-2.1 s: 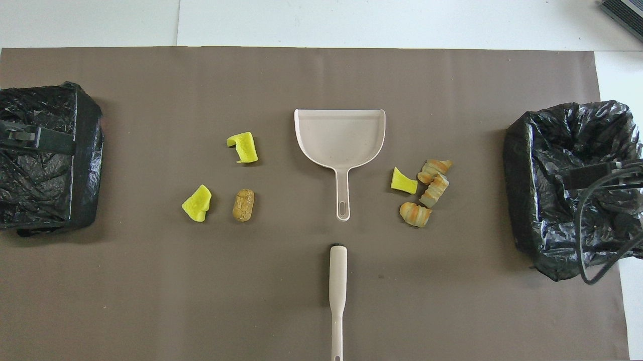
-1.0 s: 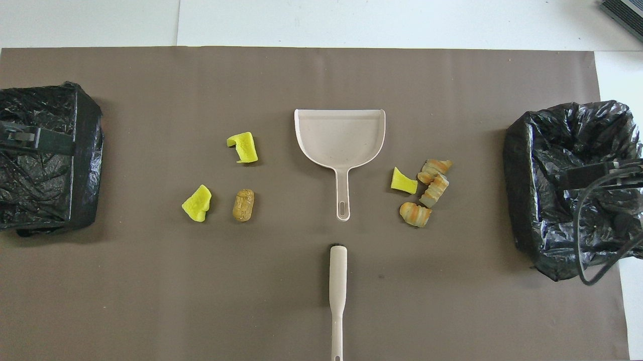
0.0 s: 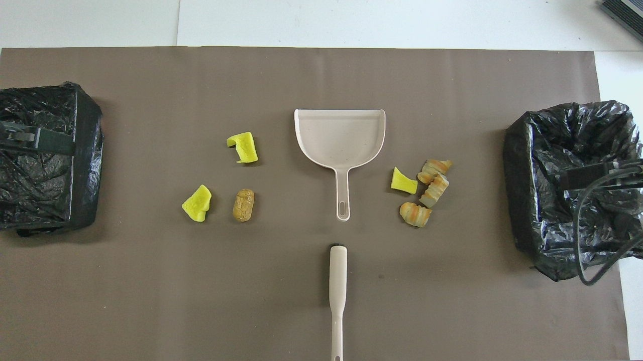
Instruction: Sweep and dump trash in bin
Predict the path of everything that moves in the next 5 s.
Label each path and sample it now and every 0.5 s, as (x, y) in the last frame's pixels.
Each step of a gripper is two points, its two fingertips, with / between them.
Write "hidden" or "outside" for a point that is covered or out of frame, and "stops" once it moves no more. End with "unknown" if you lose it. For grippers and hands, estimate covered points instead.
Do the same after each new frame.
beige dustpan: (341, 145) (341, 145) (341, 145) (341, 145) (341, 145) (341, 145) (341, 145) (341, 145) (341, 145) (343, 141) (355, 127)
robot's left gripper: (68, 148)/(8, 142) (68, 148)/(8, 142) (67, 148)/(8, 142) (67, 148)/(8, 142) (67, 148)/(8, 142) (67, 148)/(8, 142) (67, 148)/(8, 142) (67, 148)/(8, 142) (82, 149)/(23, 141) (141, 164)/(87, 154) (225, 219)/(178, 211)
robot's right gripper: (622, 179)/(565, 182) (625, 179)/(568, 182) (624, 184)/(567, 186) (576, 173)/(525, 177) (485, 155)/(440, 155) (414, 156)/(374, 151) (367, 177)/(329, 177) (365, 190)/(328, 191) (364, 188)/(332, 190) (352, 191)/(340, 191) (388, 167)/(377, 172)

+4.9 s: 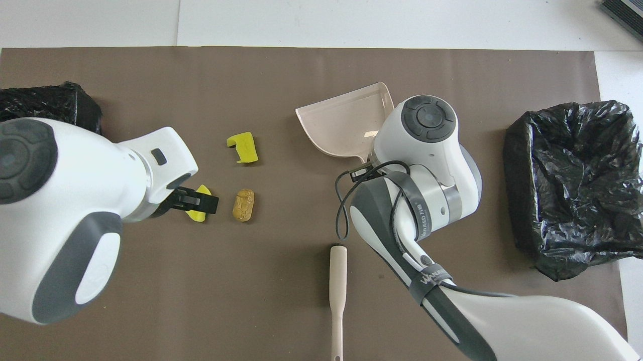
beige dustpan: (351, 128) (364, 126) (353, 144) (352, 155) (351, 156) (346, 159) (324, 175) (312, 178) stops
beige hand brush: (338, 299) (338, 299) (338, 299) (338, 299) (337, 302) (318, 303) (245, 273) (167, 246) (176, 236) (226, 231) (270, 232)
yellow chunky scrap: (197, 204) (197, 204) (197, 204) (197, 204) (197, 204) (197, 204) (197, 204) (197, 204) (197, 204) (243, 197) (297, 195)
brown oval nugget: (243, 205) (243, 205) (243, 205) (243, 205) (243, 205) (243, 205) (243, 205) (243, 205) (243, 205) (261, 203) (317, 192)
robot's left gripper: (205, 201)/(157, 192) (306, 278)/(262, 272) (354, 324)/(323, 321) (354, 332)/(326, 328) (343, 335)/(332, 333) (325, 338)/(314, 337) (263, 303)/(251, 305) (179, 269)/(167, 273) (184, 258)/(173, 262) (235, 255)/(225, 256) (277, 261)/(266, 260)
robot's right gripper: (378, 173)/(366, 177) (412, 155)/(403, 164) (410, 156)/(406, 168) (407, 160)/(404, 172) (406, 162)/(404, 173) (403, 163)/(400, 175) (377, 176)/(376, 189) (364, 183)/(362, 195) (359, 186)/(357, 198) stops

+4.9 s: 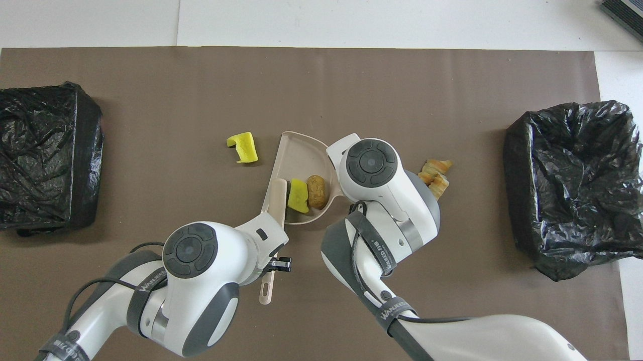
beige dustpan: (309, 179) (310, 179) (310, 179) (310, 179) (310, 178) (310, 178) (331, 167) (402, 135) (503, 124) (585, 156) (622, 195)
beige hand brush: (273, 236) (245, 201) (224, 181) (221, 174) (241, 184) (242, 186) (219, 177) (233, 190) (278, 239) (302, 289) (309, 306)
yellow L-shaped scrap: (243, 146) (243, 146) (249, 149) (258, 152) (279, 166) (292, 174) (312, 161) (383, 125) (480, 114) (566, 145) (595, 186)
yellow chunky scrap: (297, 196) (292, 191) (291, 190) (291, 190) (295, 197) (298, 202) (317, 190) (384, 158) (480, 149) (569, 181) (606, 217)
brown oval nugget: (316, 192) (319, 192) (320, 192) (320, 192) (320, 192) (320, 192) (339, 181) (410, 152) (507, 144) (598, 173) (632, 205)
robot's left gripper: (275, 262)/(264, 262) (250, 229)/(240, 229) (182, 188)/(172, 186) (188, 190)/(179, 186) (238, 215)/(229, 210) (242, 212)/(233, 207) (205, 204)/(195, 201) (222, 212)/(212, 210) (278, 261)/(267, 261) (311, 326)/(300, 327) (317, 344)/(307, 345)
robot's right gripper: (360, 187)/(357, 199) (362, 190)/(358, 201) (362, 190)/(358, 202) (362, 191)/(358, 202) (362, 191)/(358, 203) (362, 191)/(358, 203) (376, 186)/(372, 197) (460, 159)/(452, 170) (562, 154)/(554, 166) outside outside

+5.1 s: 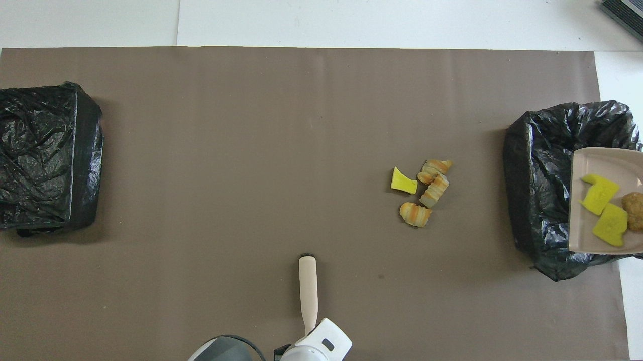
beige dustpan: (628, 203) (627, 203) (632, 201) (630, 186) (573, 151) (450, 134) (373, 128) (322, 130) (311, 134) stops
yellow L-shaped scrap: (599, 194) (569, 189) (551, 186) (551, 186) hidden hidden (551, 186) stops
yellow chunky scrap: (611, 225) (580, 226) (562, 229) (562, 229) (562, 229) hidden (562, 229) stops
brown oval nugget: (636, 212) (597, 205) (573, 202) (573, 202) (573, 202) hidden (573, 202) stops
robot's left gripper: (319, 344)/(305, 345) (325, 318)/(285, 317) (273, 230)/(229, 224) (206, 162)/(152, 158) (92, 159)/(29, 153) (71, 162)/(7, 156) (69, 172)/(5, 166) (68, 174)/(4, 169) (68, 175)/(4, 170) (68, 170)/(3, 165) (106, 140)/(46, 132)
robot's right gripper: outside outside outside outside outside (494, 186)/(479, 193) (383, 179)/(369, 179) (315, 180)/(302, 179) (314, 182)/(302, 182) (317, 186)/(299, 185) (327, 208)/(286, 208)

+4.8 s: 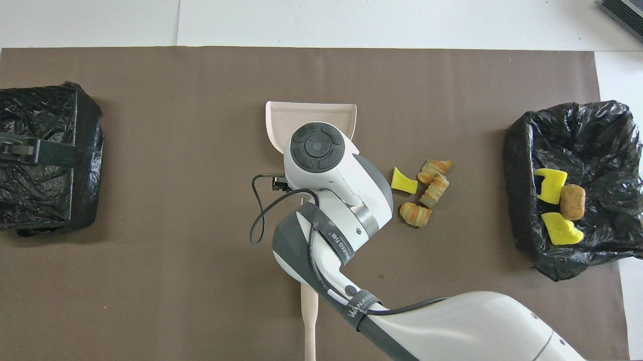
beige dustpan: (310, 138) (310, 138) (310, 138) (310, 138) (310, 138) (312, 133) (302, 126) (293, 128) (295, 151) (303, 174) (305, 188)
beige hand brush: (309, 308) hidden (309, 308) (309, 308) (309, 308) (310, 308) (357, 280) (410, 243) (463, 202) (477, 189) (446, 201)
striped pastry piece: (434, 169) (434, 169) (434, 169) (434, 169) (434, 169) (434, 169) (434, 169) (434, 169) (434, 169) (433, 170) (417, 174)
robot's left gripper: (76, 156)/(12, 150) (175, 128)/(124, 115) (272, 136)/(230, 125) (322, 167)/(285, 160) (324, 179)/(292, 173) (309, 174)/(297, 172) (280, 163)/(268, 157) (263, 162)/(254, 152) (247, 169)/(242, 157) (257, 192)/(254, 179) (258, 204)/(255, 192)
robot's right gripper: (325, 190)/(289, 189) (326, 255)/(283, 257) (335, 327)/(294, 330) (333, 346)/(295, 348) (330, 351)/(298, 355) (319, 351)/(309, 352) (347, 334)/(335, 335) (423, 285)/(411, 286) (482, 237)/(471, 238) (495, 221)/(484, 223) (459, 235)/(448, 236)

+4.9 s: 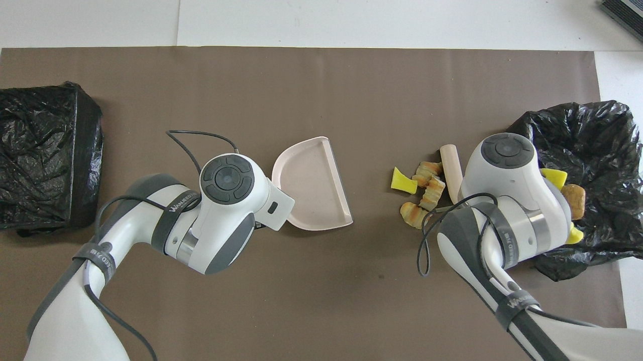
beige hand brush: (457, 199) (413, 207) (371, 212) (363, 208) (404, 212) (439, 252) (399, 258) (353, 254) (344, 242) (376, 233) (374, 239)
small yellow wedge scrap: (403, 182) (366, 182) (332, 183) (311, 185) stops
striped pastry piece: (427, 172) (387, 179) (350, 186) (329, 190) stops
striped pastry piece: (432, 194) (391, 199) (349, 207) (321, 215) (323, 217) (323, 217) (323, 217) (320, 217) (313, 214) stops
striped pastry piece: (415, 215) hidden hidden hidden hidden (399, 232) (382, 228) (361, 227) (350, 218) (349, 213) (348, 214)
robot's right gripper: (473, 230)/(462, 232) (426, 242)/(415, 242) (372, 249)/(362, 247) (346, 248)/(336, 246) (419, 245)/(407, 244) (445, 292)/(433, 291) (400, 301)/(390, 299) (338, 294)/(328, 291) (317, 291)/(307, 287) (369, 273)/(358, 270) (391, 284)/(380, 283)

